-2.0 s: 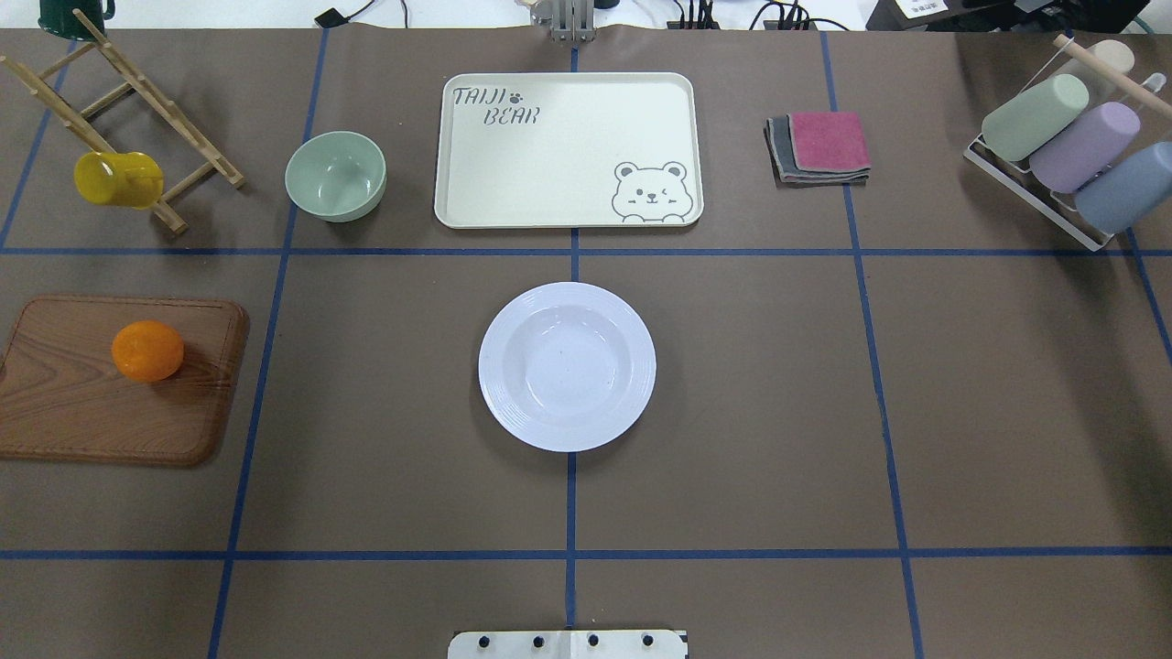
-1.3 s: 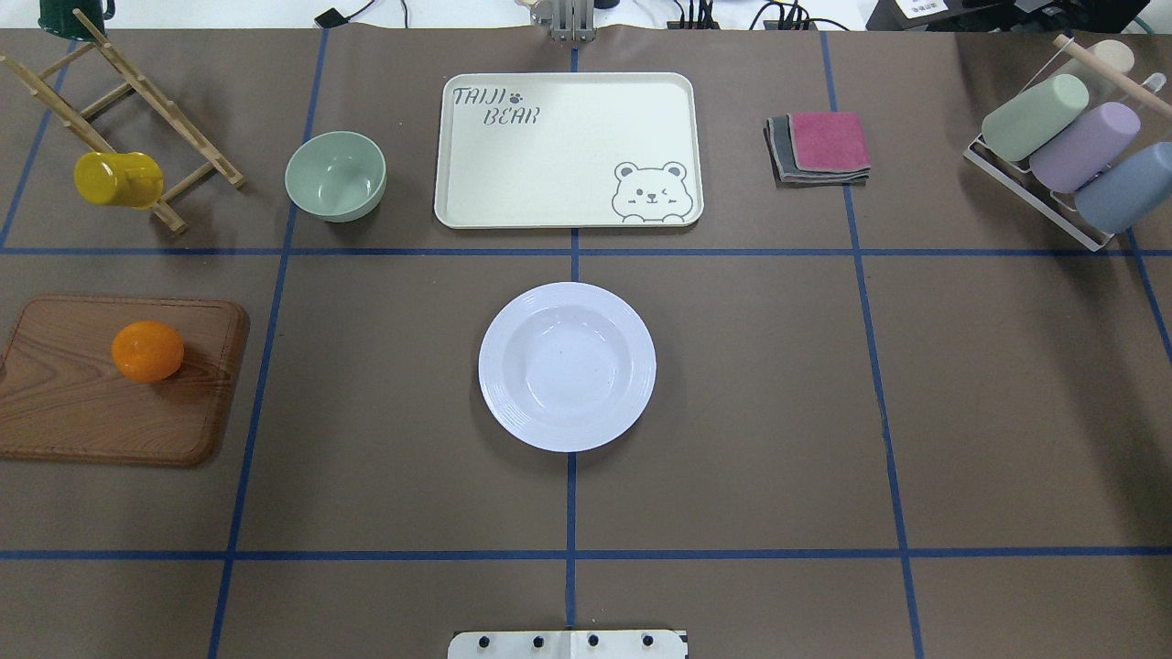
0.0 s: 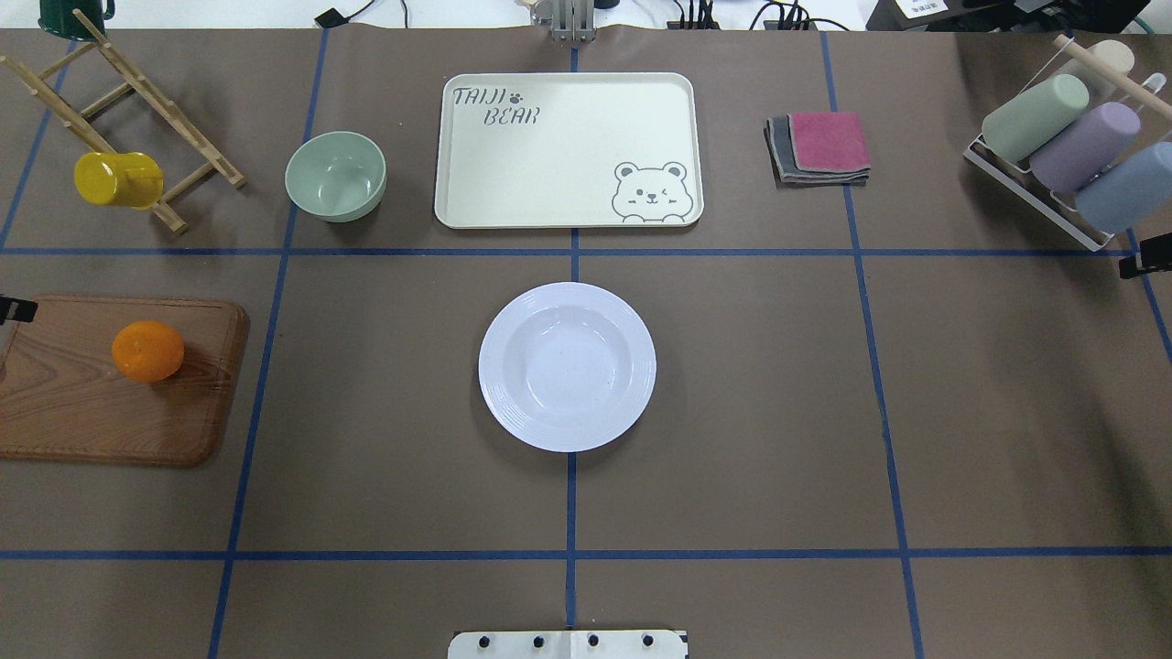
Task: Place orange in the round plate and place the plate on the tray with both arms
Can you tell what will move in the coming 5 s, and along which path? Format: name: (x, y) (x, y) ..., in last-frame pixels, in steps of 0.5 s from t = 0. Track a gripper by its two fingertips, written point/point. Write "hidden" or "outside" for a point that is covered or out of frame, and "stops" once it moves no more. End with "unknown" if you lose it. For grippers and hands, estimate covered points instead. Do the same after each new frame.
orange: (148, 351) (148, 351) (148, 351) (156, 350) (206, 338) (324, 305) (477, 329) (568, 352) stops
robot's left gripper: outside/(34, 314) (59, 326)/(125, 348) (104, 331)/(169, 351) (127, 338)/(187, 358) (181, 327)/(233, 343) (356, 298)/(415, 301) (507, 332)/(565, 328) (532, 350)/(592, 346) (469, 291)/(543, 298) (160, 170)/(234, 205) outside
robot's right gripper: (1126, 270)/outside (1129, 275)/outside (1129, 276)/outside (1130, 277)/outside (1125, 272)/outside (1106, 252)/(1170, 265) (1041, 223)/(1097, 251) (971, 211)/(1024, 246) (892, 209)/(936, 255) (822, 243)/(859, 296) (770, 306)/(804, 356)

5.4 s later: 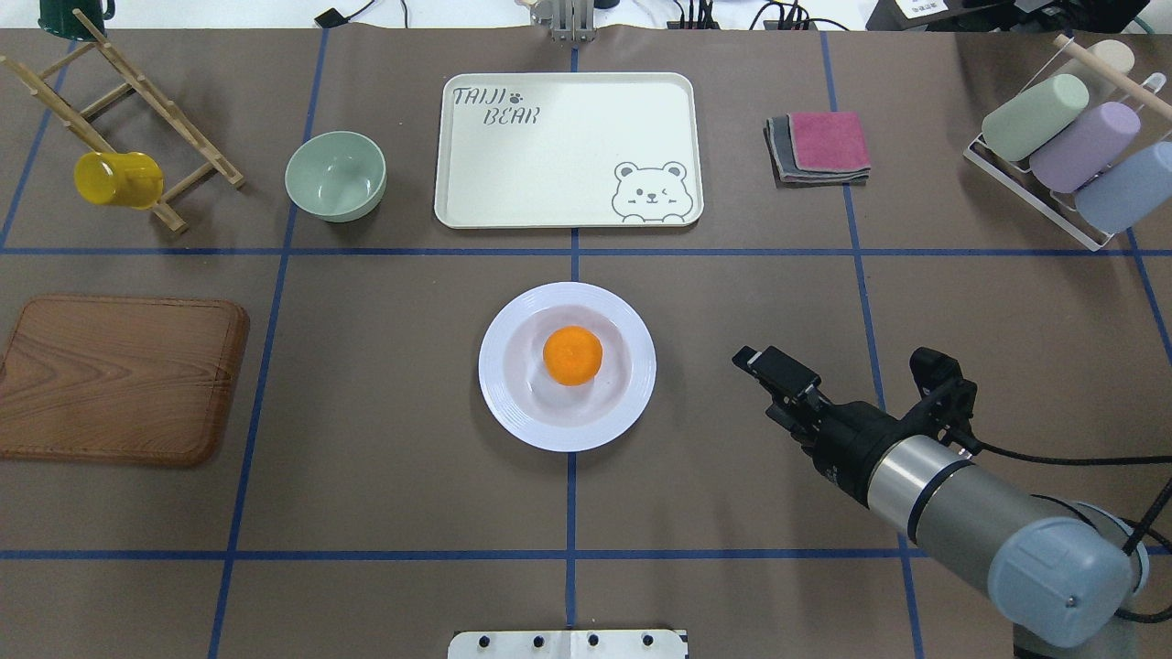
orange: (573, 355) (573, 355) (573, 355) (573, 355) (568, 349) (559, 326) (552, 299) (535, 263) (554, 159) (568, 100) (583, 110)
white round plate: (568, 366) (568, 366) (568, 366) (568, 366) (563, 360) (549, 341) (553, 322) (559, 284) (562, 180) (570, 119) (574, 125)
robot's right gripper: (740, 354)/(772, 401) (707, 401)/(732, 448) (640, 407)/(660, 451) (628, 392)/(650, 433) (619, 375)/(637, 408) (619, 378)/(622, 384) (621, 342)/(622, 346) (634, 298)/(634, 301) (634, 205)/(634, 208) (616, 147)/(616, 150) (608, 167)/(622, 196)

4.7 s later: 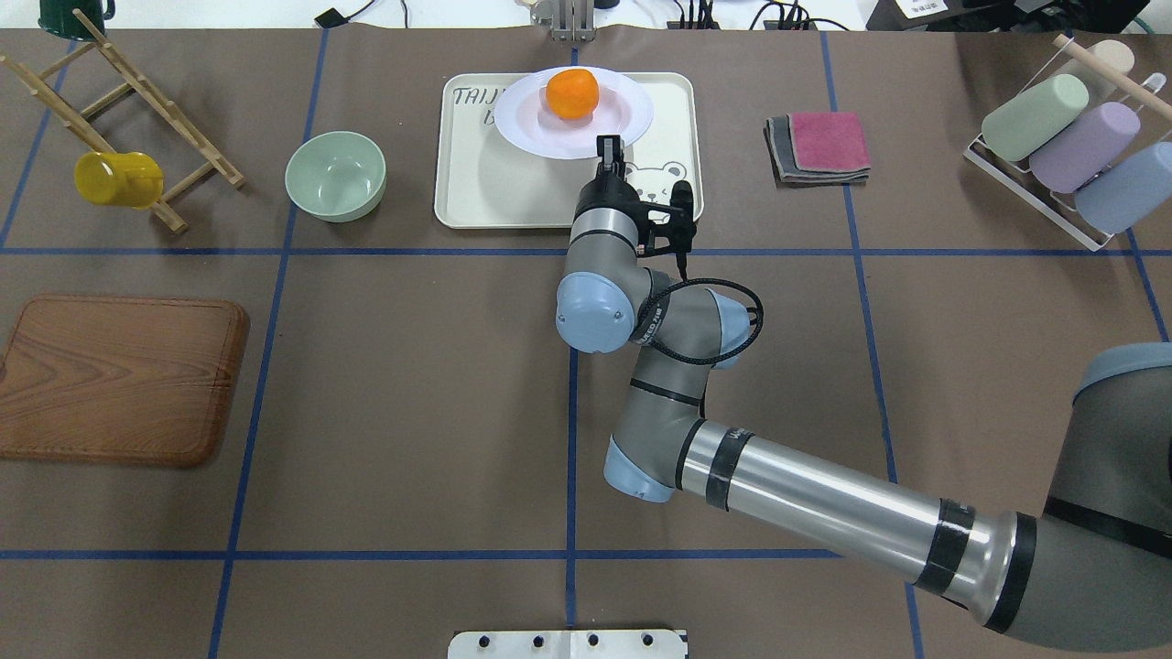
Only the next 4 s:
orange: (571, 95) (589, 118) stops
robot's right gripper: (618, 150)/(619, 156) (614, 177)/(641, 215) (735, 138)/(798, 169) (1041, 129)/(1119, 125) outside outside stops

